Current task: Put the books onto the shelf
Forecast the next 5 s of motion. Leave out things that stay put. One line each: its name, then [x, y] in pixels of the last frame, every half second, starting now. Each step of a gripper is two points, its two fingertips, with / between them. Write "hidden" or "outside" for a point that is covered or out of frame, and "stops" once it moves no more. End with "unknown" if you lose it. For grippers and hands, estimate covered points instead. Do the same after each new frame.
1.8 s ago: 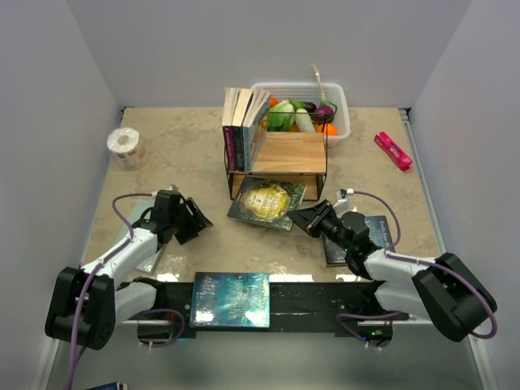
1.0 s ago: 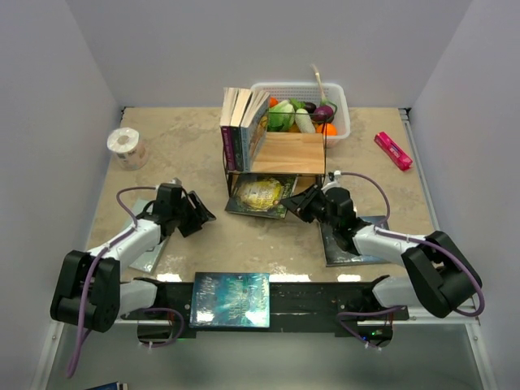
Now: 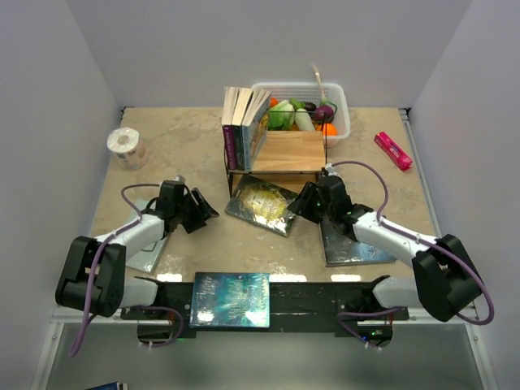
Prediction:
dark green book with yellow emblem: [262, 205] [262, 205] [262, 205] [263, 204] [264, 202] [264, 202] [264, 201] [263, 197] [266, 190] stops
robot's right gripper: [289, 207]/[298, 212] [288, 237]/[290, 237] [285, 245]/[286, 245] [281, 233]/[281, 233] [271, 222]/[271, 222] [266, 220]/[266, 220] [266, 230]/[266, 230] [260, 221]/[260, 221] [265, 210]/[265, 210] [262, 207]/[263, 207] [276, 215]/[277, 215]

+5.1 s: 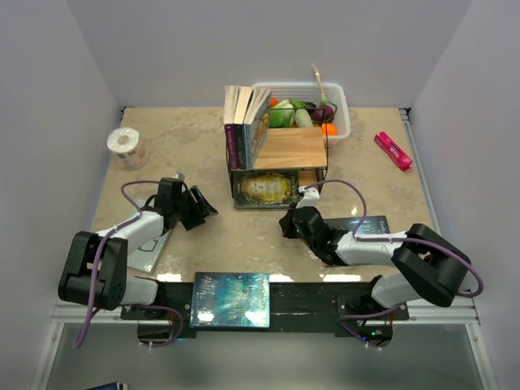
teal blue book: [231, 300] [231, 300] [231, 300] [231, 300] [231, 300] [231, 300] [231, 300] [231, 299] [231, 293] [236, 272] [248, 260]
robot's left gripper: [204, 220]/[216, 212] [204, 219]/[216, 211] [205, 218]/[217, 210] [205, 218]/[217, 210] [205, 218]/[217, 210] [197, 222]/[209, 214] [199, 247]/[210, 239] [199, 247]/[210, 239] [198, 247]/[209, 238] [194, 223]/[208, 213] [206, 223]/[219, 212]
robot's right gripper: [280, 220]/[281, 220] [266, 215]/[266, 215] [259, 210]/[259, 210] [256, 207]/[256, 207] [260, 205]/[260, 205] [266, 245]/[284, 246] [262, 278]/[276, 278] [250, 292]/[261, 290] [256, 288]/[259, 290] [263, 251]/[266, 251] [280, 254]/[283, 256]

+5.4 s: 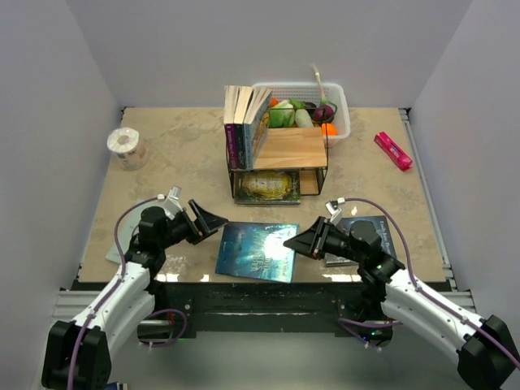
teal blue book: [258, 252] [256, 249] [255, 245] [254, 240] [253, 234] [252, 229] [253, 228] [258, 231] [264, 233] [267, 217] [271, 208]
robot's left gripper: [217, 229]/[227, 220] [226, 223]/[228, 218] [229, 222]/[229, 220] [230, 220]/[229, 219] [229, 215]/[229, 213] [227, 212]/[227, 210] [226, 210]/[226, 208] [221, 214]/[228, 206] [198, 225]/[210, 215] stops
robot's right gripper: [284, 243]/[285, 246] [286, 242]/[287, 245] [283, 239]/[283, 241] [280, 233]/[282, 235] [283, 236]/[290, 240] [283, 241]/[287, 247] [281, 235]/[282, 238] [288, 240]/[289, 241] [289, 236]/[292, 238] [294, 222]/[295, 224] [304, 212]/[305, 215]

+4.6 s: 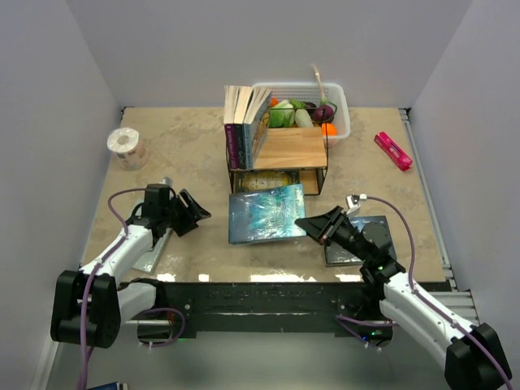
teal blue book: [267, 214] [272, 207] [275, 200] [270, 192] [267, 192] [268, 195] [268, 196] [268, 196] [267, 194] [265, 192] [264, 190]
robot's left gripper: [197, 224]/[209, 214] [197, 223]/[209, 212] [199, 222]/[211, 212] [201, 217]/[212, 208] [204, 218]/[214, 208] [206, 214]/[215, 205] [206, 213]/[216, 204] [207, 207]/[217, 198] [208, 203]/[218, 194] stops
robot's right gripper: [296, 221]/[297, 223] [303, 213]/[304, 217] [299, 204]/[300, 208] [293, 197]/[295, 201] [290, 192]/[292, 196] [292, 202]/[299, 209] [297, 198]/[307, 205] [292, 214]/[307, 213] [293, 225]/[308, 223] [287, 218]/[300, 217] [281, 213]/[295, 214]

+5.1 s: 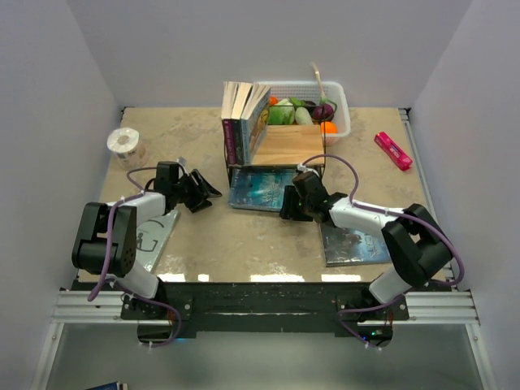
teal blue book: [263, 189] [262, 189] [262, 189] [263, 187] [263, 183] [264, 180] stops
robot's right gripper: [281, 213]/[294, 214] [286, 211]/[288, 210] [276, 222]/[276, 222] [264, 210]/[264, 210] [257, 200]/[258, 200] [256, 198]/[256, 198] [258, 197]/[258, 196] [270, 198]/[270, 198] [288, 202]/[289, 202] [290, 201]/[290, 201] [294, 196]/[295, 196]

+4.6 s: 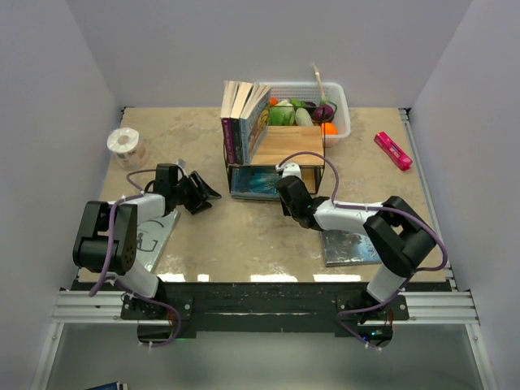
robot's left gripper: [211, 204]/[220, 196] [211, 204]/[219, 195] [211, 204]/[220, 196] [211, 205]/[219, 197] [211, 205]/[219, 197] [211, 205]/[219, 197] [212, 196]/[221, 188] stops
robot's right gripper: [290, 201]/[290, 201] [298, 198]/[298, 198] [293, 203]/[293, 203] [293, 198]/[293, 198] [293, 198]/[294, 198] [294, 196]/[294, 196] [303, 192]/[305, 194] [294, 188]/[301, 192] [294, 190]/[303, 196] [290, 187]/[299, 193] [288, 184]/[296, 190]

